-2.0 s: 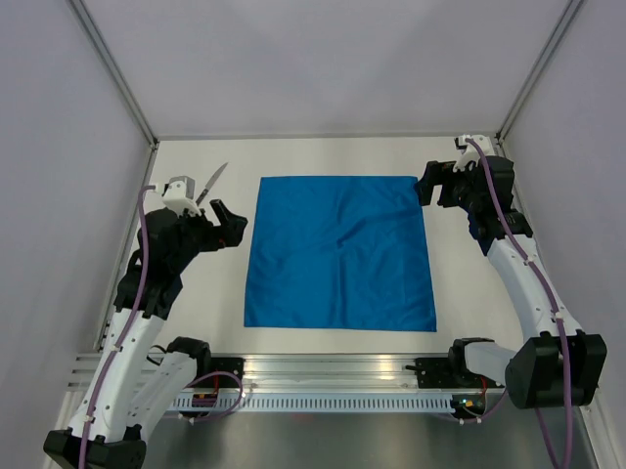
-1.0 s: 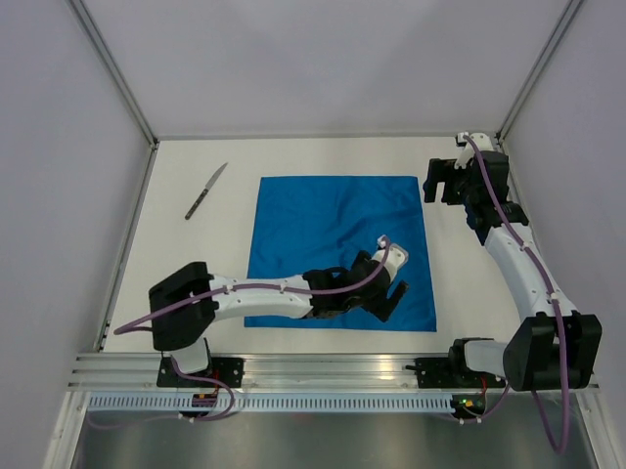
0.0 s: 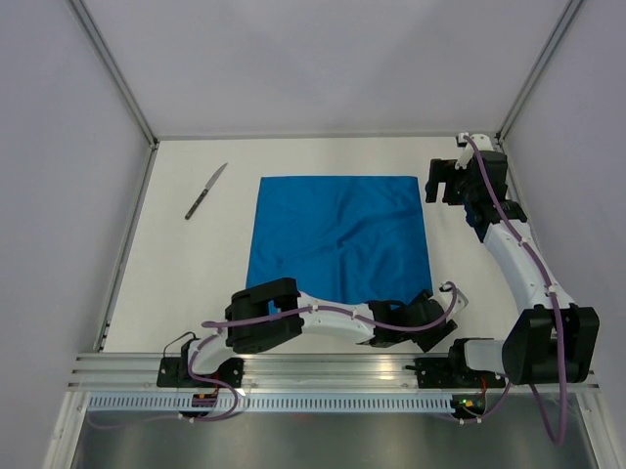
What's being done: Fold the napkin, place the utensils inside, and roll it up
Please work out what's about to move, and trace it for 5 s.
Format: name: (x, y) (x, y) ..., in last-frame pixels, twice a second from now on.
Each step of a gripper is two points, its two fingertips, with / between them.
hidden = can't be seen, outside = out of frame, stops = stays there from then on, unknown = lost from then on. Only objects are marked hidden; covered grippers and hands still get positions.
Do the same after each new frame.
blue cloth napkin: (340, 253) (340, 253) (341, 254) (346, 258) (335, 251) (323, 243) (317, 239) (316, 237) stops
robot's left gripper: (425, 317)/(438, 335) (430, 321)/(435, 328) (432, 322)/(432, 322) (437, 304)/(437, 304) (370, 247)/(370, 247) (326, 214)/(326, 214) (302, 199)/(302, 199) (291, 192)/(291, 192) (283, 186)/(283, 186) (279, 182)/(279, 182) (277, 181)/(277, 181)

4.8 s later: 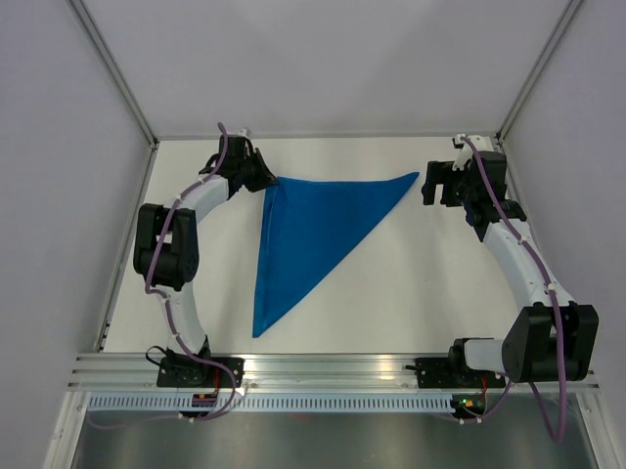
knife with dark handle: hidden hidden hidden hidden hidden (206, 191) (206, 191) (207, 191) (208, 193) (209, 196) (247, 207)
robot's left gripper: (277, 181)/(277, 181) (275, 179)/(275, 179) (275, 176)/(275, 176) (272, 180)/(276, 178) (229, 180)/(249, 170) (185, 192)/(207, 183) (186, 201)/(209, 195) (194, 200)/(209, 197) (205, 199)/(207, 199) (209, 205)/(210, 205) (229, 200)/(231, 200)

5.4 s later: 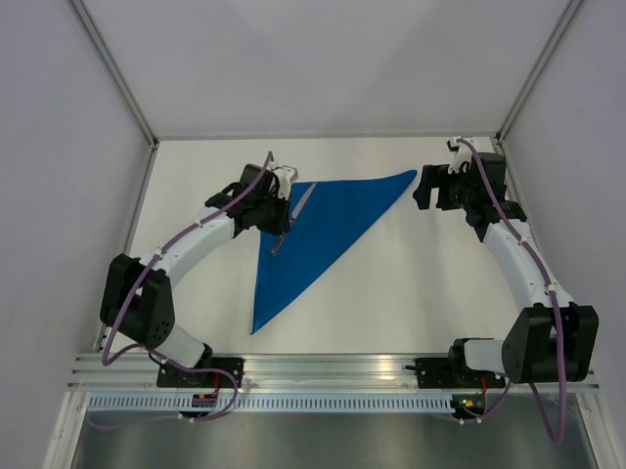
knife with dark handle: (293, 220) (330, 244) (340, 237) (343, 239) (345, 241) stops
robot's left gripper: (286, 228)/(288, 228) (320, 251)/(321, 252) (332, 243)/(333, 244) (337, 247)/(338, 247) (337, 248)/(338, 249) (337, 248)/(338, 249) (338, 249)/(339, 249) (339, 250)/(340, 251) (333, 243)/(345, 252) (281, 179)/(300, 182) (198, 178)/(223, 175)
robot's right gripper: (416, 193)/(446, 190) (416, 193)/(447, 189) (416, 193)/(447, 189) (416, 193)/(447, 189) (416, 193)/(447, 189) (416, 193)/(447, 189) (416, 193)/(447, 189) (416, 193)/(447, 189) (416, 193)/(447, 189) (381, 209)/(407, 197) (282, 312)/(287, 285)

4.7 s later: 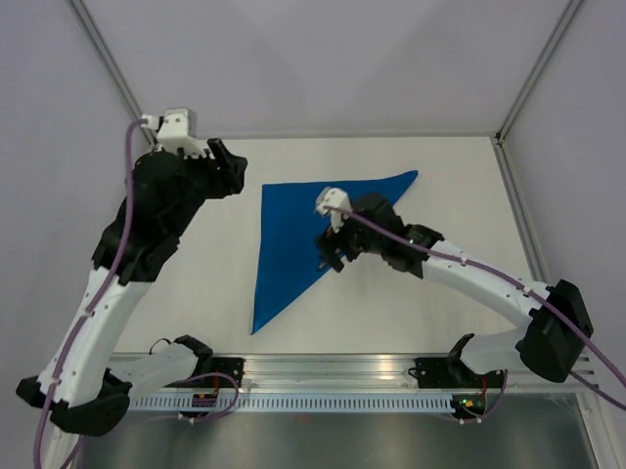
blue cloth napkin: (312, 232) (312, 232) (312, 232) (312, 232) (313, 231) (314, 229) (317, 224) (321, 219) (325, 215) stops
robot's left gripper: (220, 161)/(245, 159) (194, 189)/(220, 187) (192, 196)/(218, 193) (195, 198)/(220, 195) (198, 201)/(223, 199) (204, 200)/(228, 198) (212, 197)/(236, 194) (234, 187)/(258, 186) (263, 194)/(283, 193) (284, 206)/(302, 206) (297, 217)/(312, 216)
robot's right gripper: (321, 254)/(338, 230) (276, 336)/(277, 312) (256, 341)/(256, 321) (255, 335)/(255, 321) (255, 325)/(255, 322) (258, 307)/(258, 305) (274, 264)/(274, 263) (319, 229)/(320, 228) (355, 217)/(355, 217) (367, 214)/(367, 214) (373, 217)/(373, 217)

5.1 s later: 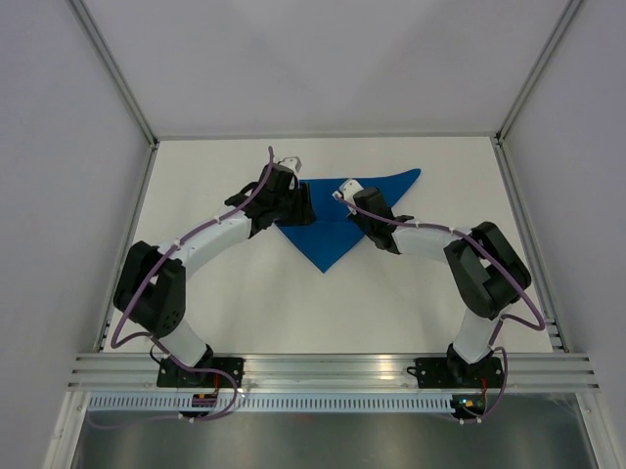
blue cloth napkin: (328, 212) (329, 211) (329, 211) (329, 211) (329, 211) (329, 211) (329, 210) (327, 212) (320, 217) (314, 222) (308, 227)
robot's left gripper: (300, 219)/(315, 218) (306, 223)/(321, 223) (308, 227)/(323, 227) (315, 232)/(330, 232) (326, 243)/(341, 244) (327, 243)/(342, 244) (325, 245)/(340, 247) (323, 240)/(338, 241) (297, 232)/(309, 230) (277, 242)/(285, 240) (273, 248)/(281, 246)
robot's right gripper: (374, 218)/(374, 218) (376, 216)/(376, 216) (374, 216)/(376, 214) (377, 195)/(390, 187) (411, 174)/(429, 175) (409, 176)/(421, 183) (410, 176)/(413, 178) (409, 179)/(409, 179) (371, 182)/(371, 182) (332, 227)/(332, 227) (322, 248)/(322, 248)

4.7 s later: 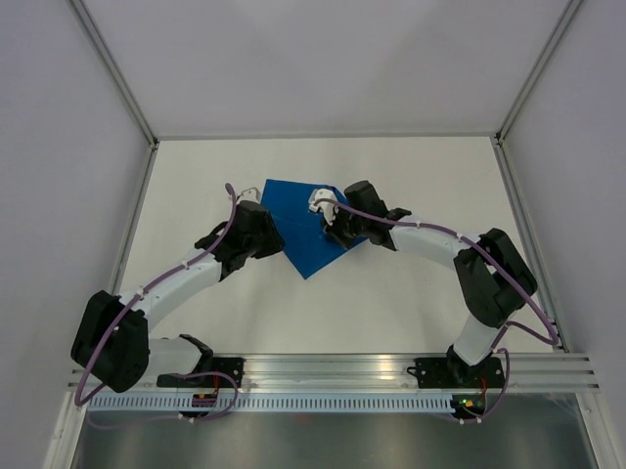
robot's left gripper: (276, 244)/(283, 242) (274, 248)/(281, 246) (272, 250)/(281, 247) (267, 244)/(278, 240) (251, 242)/(251, 242) (257, 232)/(257, 232) (263, 223)/(263, 223) (269, 215)/(269, 215) (276, 209)/(278, 208) (245, 194)/(255, 188) (236, 202)/(250, 196)
robot's right gripper: (327, 237)/(327, 237) (318, 255)/(318, 255) (310, 259)/(310, 259) (299, 259)/(303, 247) (336, 214)/(344, 206) (365, 223)/(370, 220) (365, 234)/(368, 231) (361, 252)/(363, 249) (360, 256)/(362, 253) (362, 239)/(364, 235) (346, 257)/(350, 239)

